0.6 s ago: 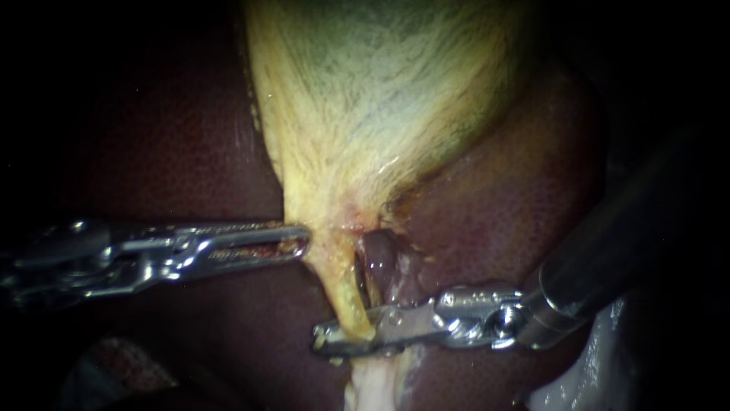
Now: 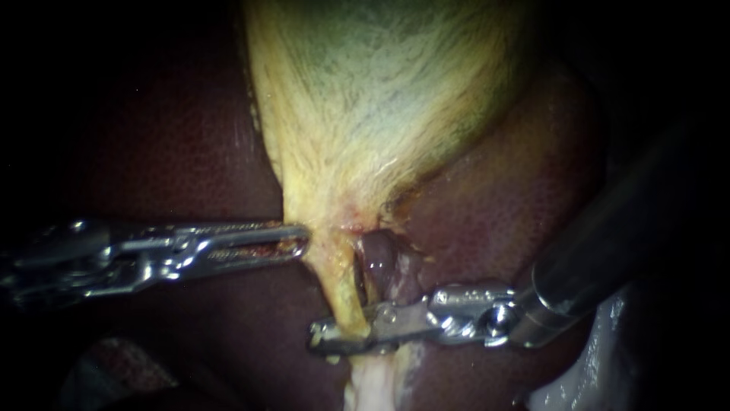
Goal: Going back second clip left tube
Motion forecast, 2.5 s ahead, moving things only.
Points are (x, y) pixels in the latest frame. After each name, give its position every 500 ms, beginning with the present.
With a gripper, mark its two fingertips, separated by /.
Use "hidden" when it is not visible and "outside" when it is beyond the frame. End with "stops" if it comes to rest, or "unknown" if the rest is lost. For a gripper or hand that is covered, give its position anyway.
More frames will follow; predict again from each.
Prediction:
white surgical clip: (340, 337) (349, 329) (351, 326) (350, 331) stops
right gripper: (313, 328)/(310, 346) (325, 300)/(317, 356) (335, 287)/(325, 349) (344, 281)/(339, 347) (400, 263)/(404, 329) (432, 239)/(437, 308)

